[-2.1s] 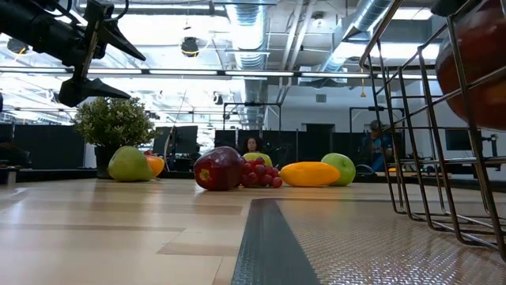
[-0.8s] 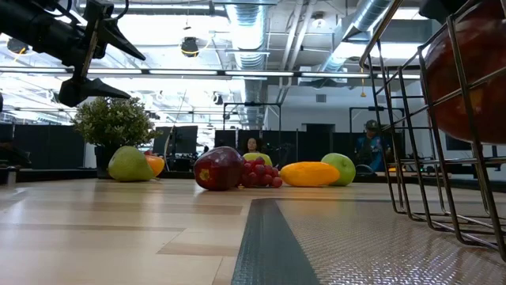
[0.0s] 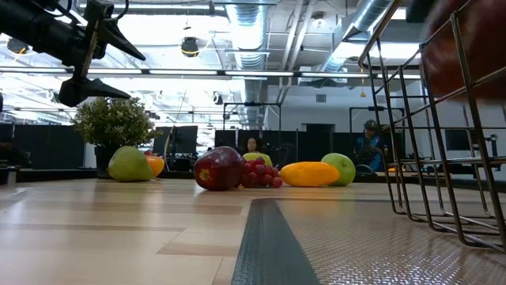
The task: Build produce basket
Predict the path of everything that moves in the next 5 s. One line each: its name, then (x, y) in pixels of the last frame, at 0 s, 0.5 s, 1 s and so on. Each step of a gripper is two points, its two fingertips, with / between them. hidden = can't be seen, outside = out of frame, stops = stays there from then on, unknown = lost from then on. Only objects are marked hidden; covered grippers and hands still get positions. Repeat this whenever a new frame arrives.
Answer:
dark red apple: (482, 41) (466, 9) (482, 114) (497, 152) (500, 157) stops
robot's right gripper: outside/(469, 73) outside/(461, 37) outside/(475, 55) outside/(382, 48) (225, 67)/(262, 96) (204, 141)/(245, 161) (198, 177)/(239, 192) (217, 75)/(247, 101) outside outside outside

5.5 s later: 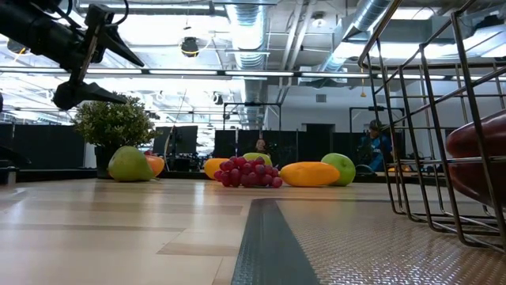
speckled green pear: (130, 164) (130, 164) (130, 164) (144, 164) (167, 164) (186, 165) (184, 165) (187, 165) (185, 165) (187, 166) (191, 166)
red-orange mango: (136, 166) (136, 166) (136, 166) (136, 166) (136, 166) (136, 166) (136, 166) (136, 166) (136, 166) (130, 166) (125, 166)
robot's left gripper: (126, 102)/(142, 68) (121, 112)/(134, 77) (91, 124)/(118, 107) (104, 128)/(130, 120) (120, 149)/(147, 146) (208, 132)/(222, 106) (183, 130)/(194, 136) (182, 132)/(183, 143) (163, 145)/(163, 145) (140, 165)/(140, 165) (160, 170)/(160, 170)
robot's right gripper: outside (275, 16)/(284, 36) (202, 59)/(218, 80) outside/(231, 29) outside/(233, 6) outside outside outside outside outside outside

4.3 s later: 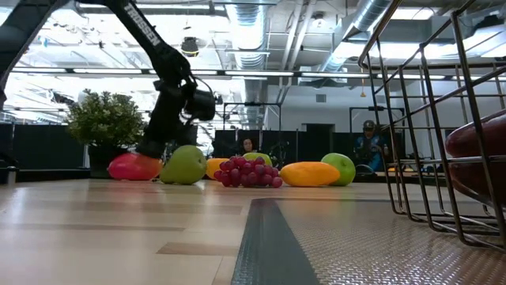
speckled green pear: (184, 165) (191, 166) (192, 166) (191, 166) (202, 166) (274, 165) (294, 165) (272, 165) (292, 165) (299, 165) (285, 165)
red-orange mango: (136, 166) (121, 166) (128, 166) (124, 166) (135, 167) (180, 168) (196, 169) stops
light green pear: (255, 167) (255, 167) (273, 167) (273, 167) (273, 167) (273, 167) hidden hidden (273, 167) hidden hidden
robot's left gripper: (148, 159)/(148, 159) (154, 181)/(154, 181) (160, 129)/(160, 129) (119, 139)/(119, 139) (126, 173)/(126, 173) (231, 128)/(231, 128) (222, 110)/(224, 111) (225, 149)/(226, 149) (229, 156)/(229, 156) (230, 125)/(230, 125) (216, 170)/(216, 170)

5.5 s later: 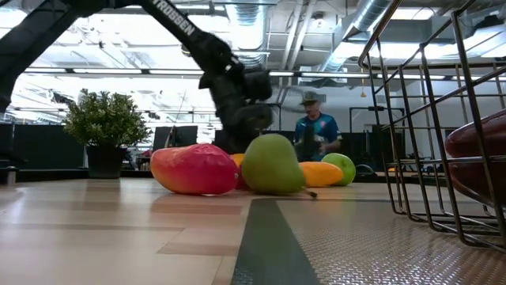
speckled green pear: (272, 165) (281, 164) (328, 161) (303, 162) (328, 162) (333, 162) (336, 162) stops
red-orange mango: (194, 169) (194, 169) (194, 169) (194, 169) (194, 169) (190, 155) (185, 140) (195, 85) hidden hidden hidden
bunch of red grapes: (257, 174) hidden (273, 177) stops
robot's left gripper: (255, 171)/(255, 171) (250, 116)/(250, 116) (169, 56)/(173, 51) (146, 17)/outside (120, 5)/outside outside outside outside outside outside outside
robot's right gripper: outside outside (290, 60)/(298, 85) (304, 166)/(304, 166) (209, 108)/(232, 132) (182, 168)/(212, 174) (184, 172)/(205, 177) (217, 50)/(232, 74) outside outside outside

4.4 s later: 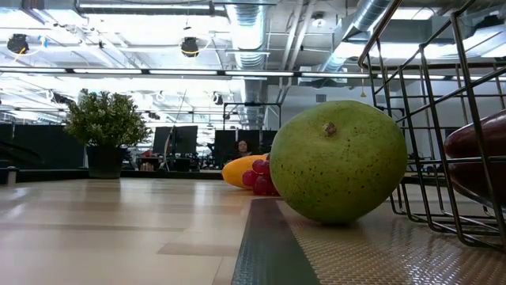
robot's right gripper: outside outside outside outside (331, 53)/(334, 71) (278, 117)/(284, 121) (247, 132)/(276, 139) (251, 160)/(283, 161) (255, 163)/(287, 163) (253, 166)/(286, 165) (257, 174)/(287, 170)

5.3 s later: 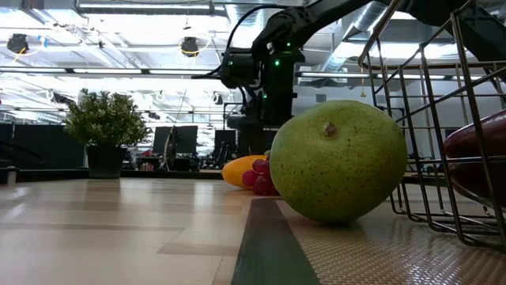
dark red apple: (500, 158) (500, 158) (500, 158) (499, 159) (496, 160) (477, 156) (482, 155) stops
speckled green pear: (338, 162) (338, 162) (338, 162) (337, 162) (335, 162) (319, 162) (312, 162) (301, 162) stops
robot's left gripper: outside outside outside outside outside outside outside outside outside (121, 2)/outside outside
robot's right gripper: (260, 169)/(287, 167) (268, 78)/(292, 92) outside outside outside outside (347, 29)/(359, 39) (333, 81)/(333, 85) (339, 128)/(329, 126) (335, 148)/(323, 146) (343, 130)/(332, 131)

